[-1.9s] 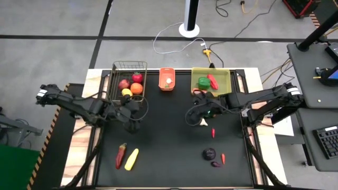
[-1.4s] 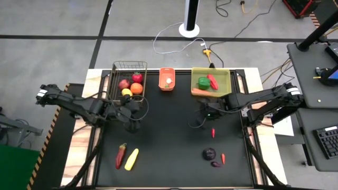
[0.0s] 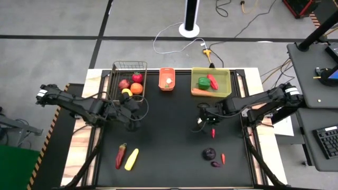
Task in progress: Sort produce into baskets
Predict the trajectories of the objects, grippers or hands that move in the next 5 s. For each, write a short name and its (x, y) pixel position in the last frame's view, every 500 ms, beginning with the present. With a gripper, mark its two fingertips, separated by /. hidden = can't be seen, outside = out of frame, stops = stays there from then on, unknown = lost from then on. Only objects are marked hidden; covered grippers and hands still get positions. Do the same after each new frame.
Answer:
white mushroom-shaped vegetable: (203, 122) hidden hidden hidden hidden hidden hidden (193, 82) hidden hidden hidden
right gripper: (199, 123)/(204, 112) (199, 127)/(204, 116) (200, 127)/(205, 117) (200, 127)/(205, 118) (201, 125)/(204, 119) (199, 124)/(202, 119) (193, 114)/(195, 108) (191, 90)/(193, 84) (206, 83)/(209, 77) (220, 81)/(223, 76) (220, 82)/(224, 77)

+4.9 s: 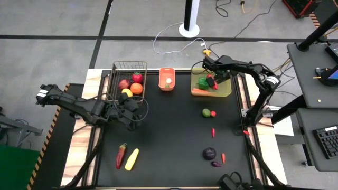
large dark red chili pepper: (120, 156) (120, 156) (120, 156) (120, 156) (120, 156) (120, 156) (120, 156) (120, 156) (122, 153) (125, 147) (138, 128)
left gripper: (134, 116)/(130, 103) (133, 117)/(132, 106) (126, 129)/(130, 118) (119, 138)/(128, 129) (116, 147)/(127, 141) (115, 155)/(127, 153) (115, 156)/(126, 157) (117, 156)/(124, 157) (119, 153)/(125, 153) (122, 148)/(128, 146) (135, 131)/(139, 126)
right gripper: (220, 82)/(224, 78) (217, 83)/(224, 75) (213, 82)/(220, 73) (208, 84)/(213, 73) (203, 88)/(208, 76) (199, 92)/(203, 80) (199, 92)/(203, 80) (199, 92)/(203, 80) (199, 93)/(203, 81) (198, 94)/(202, 82) (190, 104)/(193, 91)

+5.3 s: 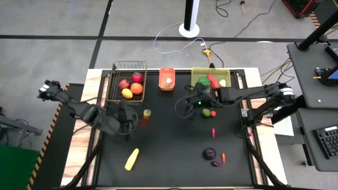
large dark red chili pepper: (145, 118) (159, 110) (171, 111) (171, 111) (174, 109) (183, 97) (195, 83) hidden (219, 82) stops
left gripper: (143, 122)/(145, 116) (157, 114)/(156, 107) (169, 114)/(168, 108) (169, 115)/(168, 108) (167, 115)/(166, 108) (157, 116)/(156, 104) (148, 118)/(146, 101) stops
right gripper: (185, 110)/(187, 96) (173, 121)/(171, 108) (170, 119)/(172, 107) (170, 118)/(172, 109) (172, 113)/(174, 107) (182, 101)/(184, 95) (194, 87)/(196, 81) (215, 80)/(219, 76) (217, 83)/(223, 79) (215, 84)/(224, 78) (211, 87)/(218, 77)

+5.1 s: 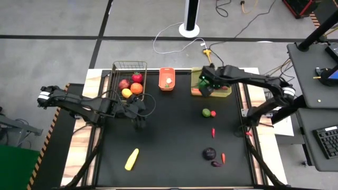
green lime: (206, 112) (206, 112) (206, 112) (206, 112) hidden hidden hidden (170, 110) (170, 110) (170, 111) (170, 113)
left gripper: (146, 117)/(145, 101) (146, 117)/(145, 101) (147, 117)/(145, 101) (148, 118)/(147, 102) (149, 119)/(148, 103) (151, 120)/(150, 104) (157, 121)/(155, 108) (161, 121)/(160, 110) (165, 121)/(164, 108) (170, 121)/(169, 108) (169, 119)/(169, 109)
right gripper: (210, 88)/(217, 77) (205, 102)/(210, 90) (203, 113)/(208, 101) (204, 116)/(208, 107) (204, 115)/(207, 108) (197, 114)/(200, 107) (183, 114)/(184, 107) (171, 114)/(172, 107) (170, 114)/(171, 106) (170, 116)/(171, 108) (170, 117)/(171, 109)

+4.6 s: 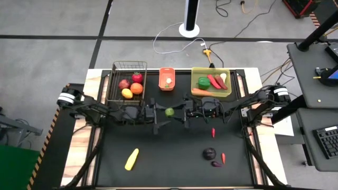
green lime: (170, 112) (170, 113) (168, 111) (156, 101) (143, 91) hidden hidden hidden hidden hidden hidden
left gripper: (171, 121)/(170, 108) (169, 118)/(168, 109) (168, 116)/(167, 108) (157, 106)/(154, 98) (140, 95)/(136, 88) (128, 94)/(123, 88) (126, 97)/(121, 92) (126, 101)/(119, 96) (128, 101)/(118, 94) (129, 99)/(120, 90) (130, 108)/(124, 97)
right gripper: (170, 116)/(171, 108) (171, 117)/(171, 109) (170, 117)/(170, 104) (171, 110)/(171, 97) (171, 103)/(173, 91) (172, 102)/(174, 91) (172, 103)/(174, 91) (172, 103)/(175, 91) (174, 104)/(177, 92) (185, 108)/(188, 95) (198, 116)/(202, 104)

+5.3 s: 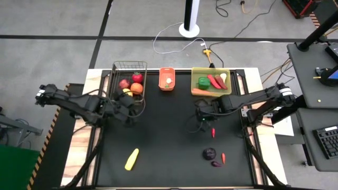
small red chili pepper: (213, 132) hidden hidden hidden hidden (213, 132) hidden (180, 99) hidden hidden hidden
left gripper: (130, 115)/(127, 102) (133, 121)/(132, 108) (136, 124)/(138, 111) (137, 124)/(139, 112) (137, 124)/(140, 112) (138, 125)/(140, 112) (139, 126)/(142, 113) (139, 128)/(143, 116) (136, 130)/(141, 118) (133, 132)/(139, 121) (130, 135)/(137, 123)
right gripper: (204, 123)/(209, 112) (207, 132)/(216, 125) (209, 135)/(218, 129) (210, 134)/(217, 130) (211, 134)/(216, 131) (210, 132)/(213, 130) (197, 121)/(200, 118) (178, 98)/(179, 95) (171, 88)/(173, 85) (167, 83)/(169, 80) (165, 84)/(168, 81)

